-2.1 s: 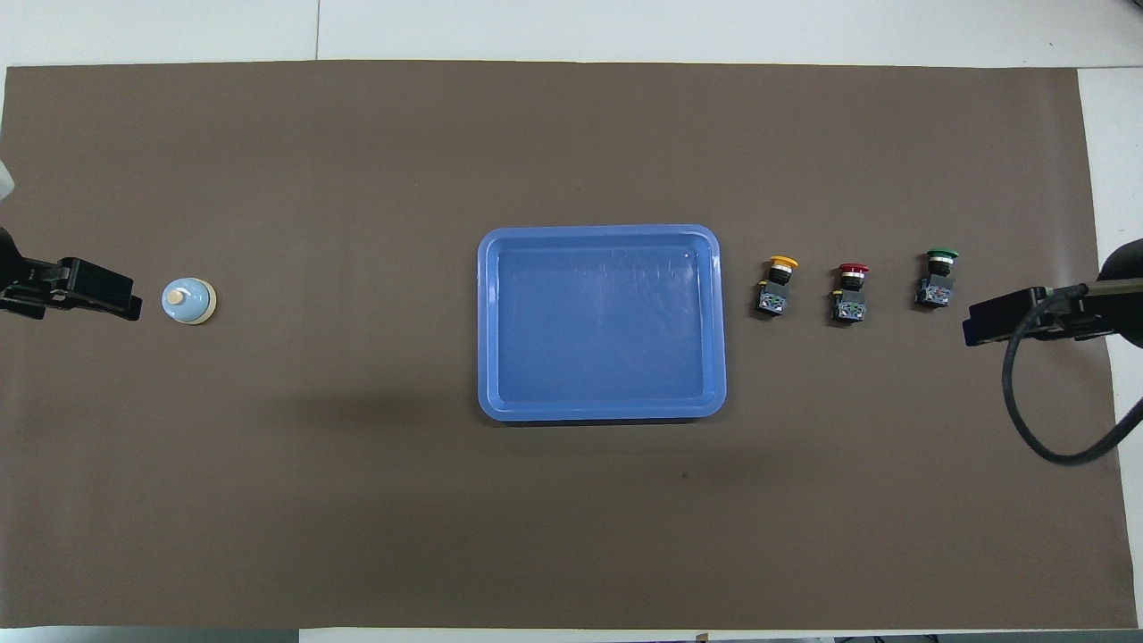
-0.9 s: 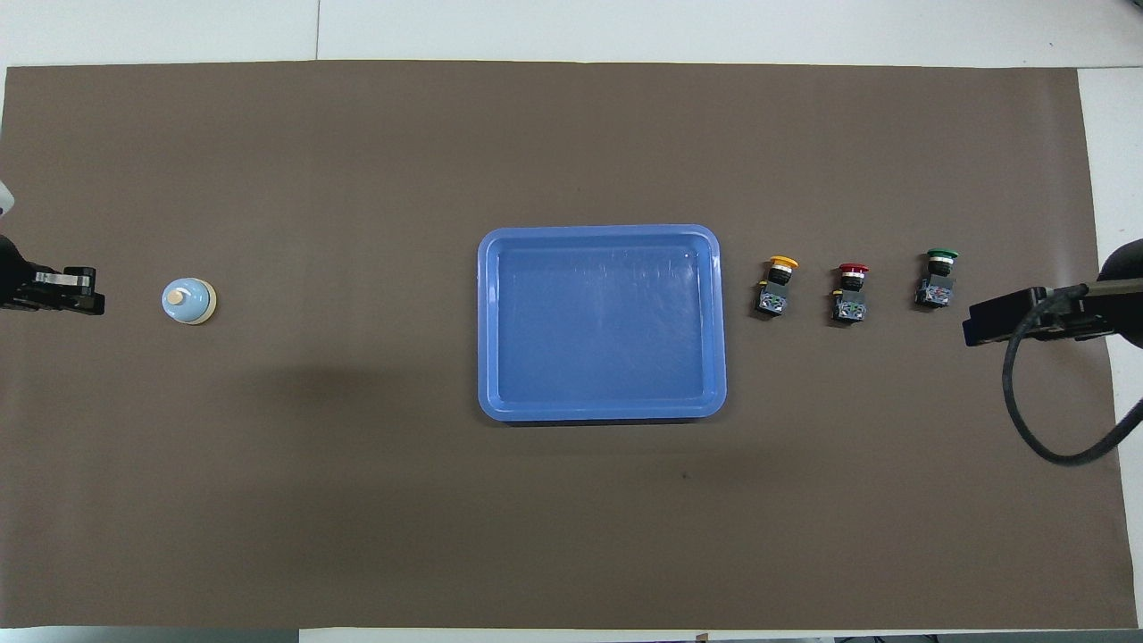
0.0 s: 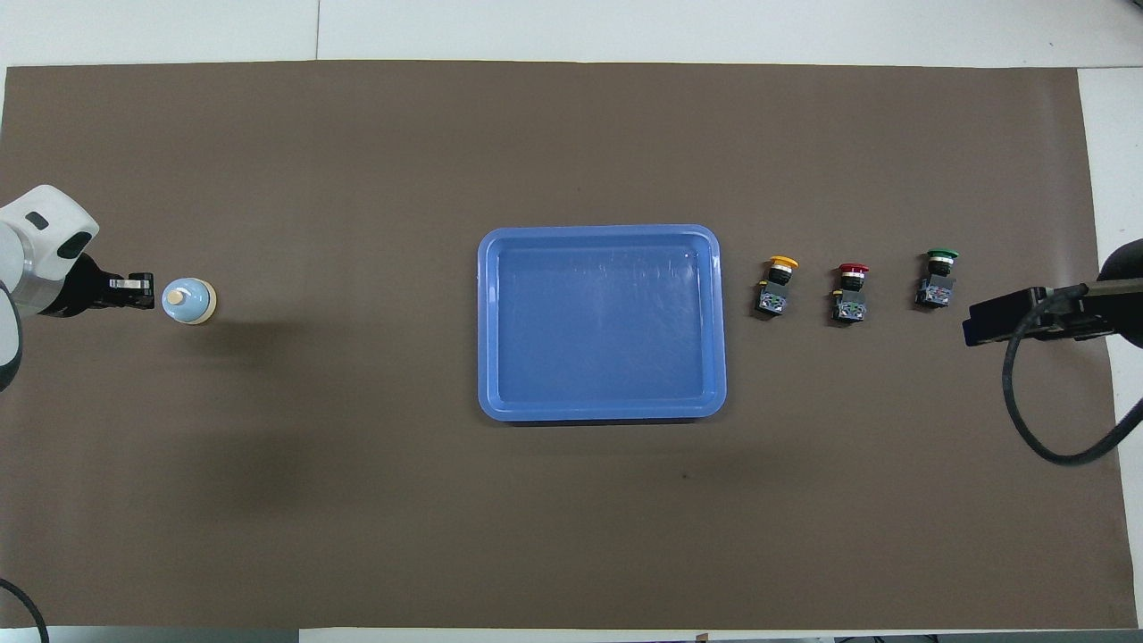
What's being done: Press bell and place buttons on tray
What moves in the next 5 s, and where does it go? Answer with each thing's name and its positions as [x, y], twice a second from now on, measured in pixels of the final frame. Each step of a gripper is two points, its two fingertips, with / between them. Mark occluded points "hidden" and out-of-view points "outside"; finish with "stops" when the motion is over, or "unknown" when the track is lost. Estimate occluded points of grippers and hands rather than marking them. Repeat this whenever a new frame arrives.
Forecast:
yellow push button: [775, 286] [775, 286] [775, 286] [775, 286] [775, 286] [775, 286] [775, 286] [774, 286] [742, 277] [692, 277] [662, 306]
robot's left gripper: [147, 299]/[144, 299] [175, 299]/[170, 300] [183, 295]/[151, 298] [153, 300]/[72, 305] [153, 325]/[67, 332] [154, 322]/[68, 329] [164, 321]/[78, 327] [156, 318]/[68, 324] stops
robot's right gripper: [1075, 327]/[973, 333] [1075, 327]/[973, 333] [1094, 328]/[992, 330] [1072, 316]/[973, 319] [907, 296]/[829, 305] [816, 278]/[752, 281] [809, 281]/[747, 284] [796, 292]/[752, 293] [784, 289]/[756, 290] [695, 286]/[664, 286] [676, 316]/[649, 316]

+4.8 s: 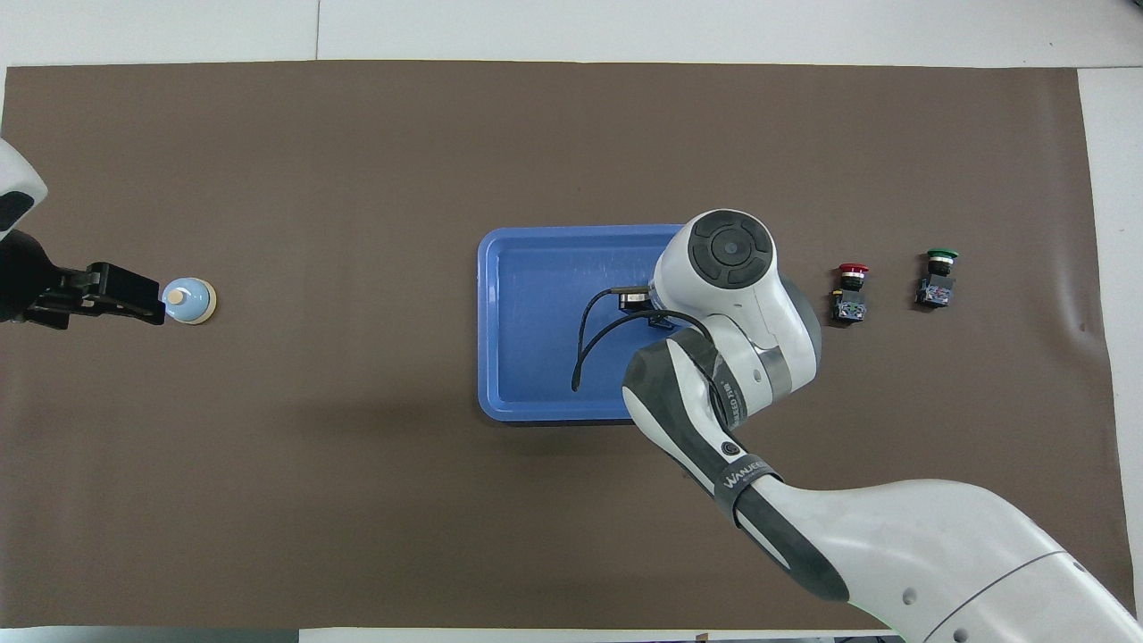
red push button: [850, 293] [850, 293] hidden [850, 293] [850, 293] [850, 293] [825, 269] hidden hidden hidden [597, 320]
robot's right gripper: [676, 308]/[648, 307] [674, 319]/[643, 317] [776, 279]/[705, 272] [901, 257]/[832, 255] [878, 289]/[816, 287] [863, 300]/[830, 300] [852, 284]/[824, 285] [711, 279]/[680, 280] [602, 322]/[574, 319] [612, 328]/[576, 321] [742, 288]/[671, 274]

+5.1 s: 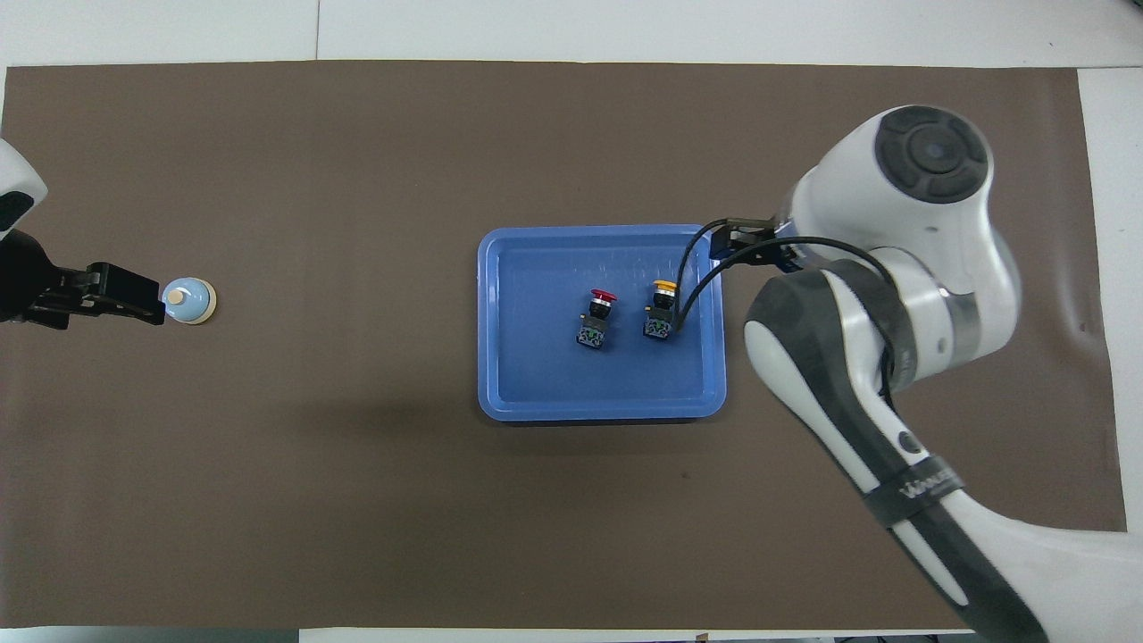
green push button: hidden [938, 279] [938, 279] [938, 279] [936, 279] [882, 242] hidden hidden hidden hidden [541, 311]
robot's right gripper: [788, 273]/[716, 262] [979, 257]/[906, 251] [981, 290]/[914, 283] [969, 290]/[908, 283] [947, 290]/[919, 287] [926, 251]/[894, 252] [729, 266]/[698, 265] [573, 321]/[544, 317] [562, 315]/[535, 311] [563, 327]/[515, 318] [596, 304]/[529, 286]

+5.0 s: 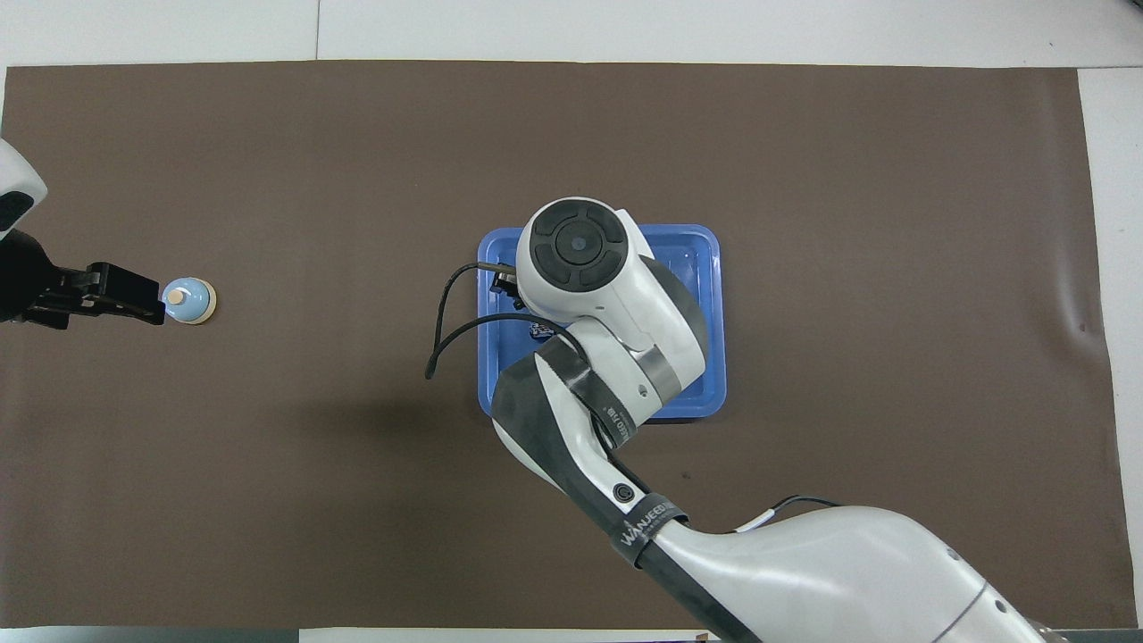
robot's left gripper: [154, 313]/[63, 318] [154, 313]/[63, 318] [154, 313]/[63, 318] [154, 313]/[63, 318] [153, 312]/[63, 318] [135, 315]/[93, 318] [94, 319]/[93, 319] [82, 304]/[82, 304] [103, 294]/[102, 294] [136, 282]/[135, 282] [165, 282]/[165, 282]
robot's right gripper: [590, 309]/[523, 291] [781, 240]/[702, 238] [960, 250]/[871, 261] [1056, 303]/[950, 313] [1065, 305]/[959, 313] stops

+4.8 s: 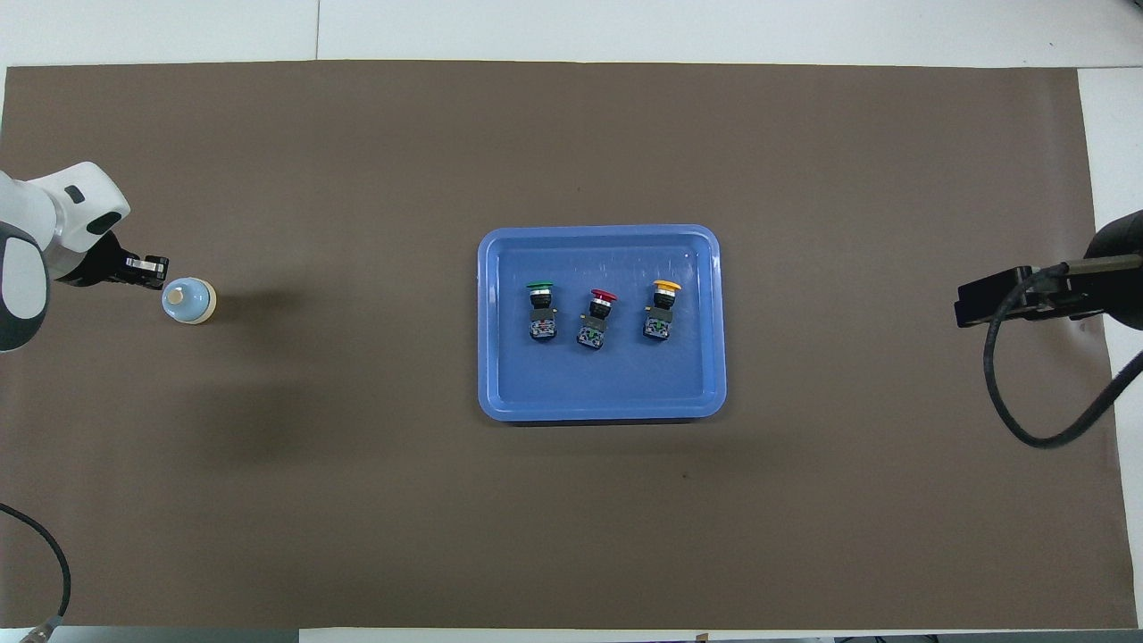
robot's left gripper: [156, 281]/[155, 281] [168, 282]/[167, 282] [132, 267]/[96, 263] [112, 293]/[26, 288] [116, 307]/[31, 307] [119, 317]/[33, 314] [125, 332]/[36, 327] stops
robot's right gripper: [1070, 306]/[965, 313] [1070, 306]/[965, 314] [1070, 306]/[965, 314] [1070, 306]/[965, 314] [1070, 306]/[965, 314] [1070, 307]/[965, 314] [1070, 307]/[965, 314] [1070, 307]/[965, 314] [1070, 307]/[965, 314] [1082, 306]/[976, 311] [1109, 302]/[1004, 308]

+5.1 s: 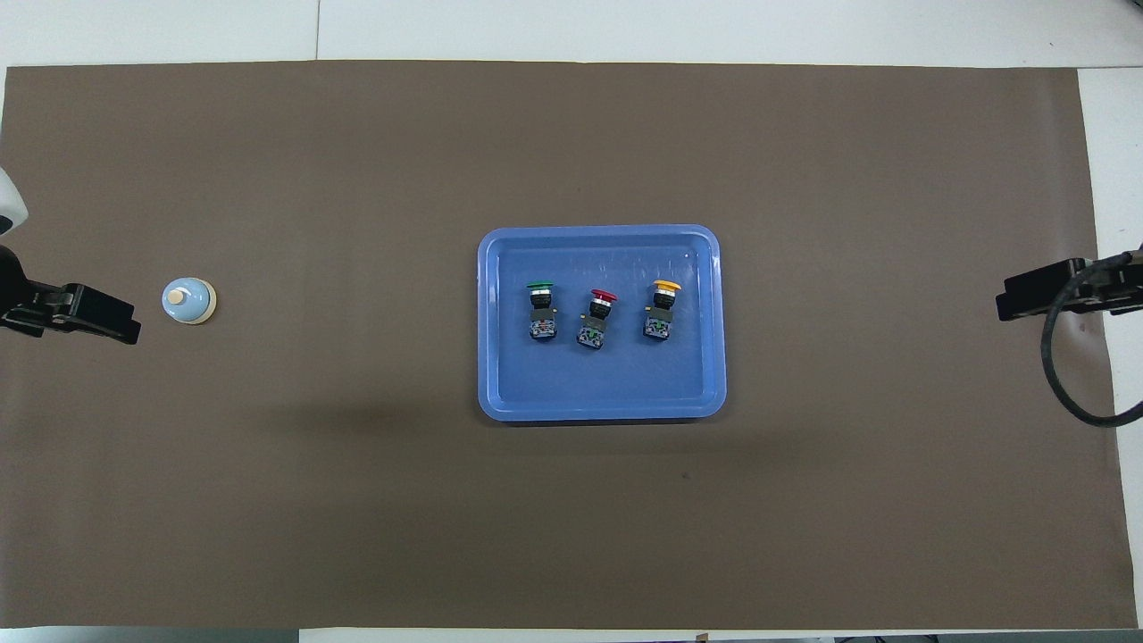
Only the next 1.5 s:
robot's right gripper: [1112, 301]/[1007, 307] [1081, 296]/[982, 301] [1081, 281]/[982, 286] [1098, 259]/[995, 265]

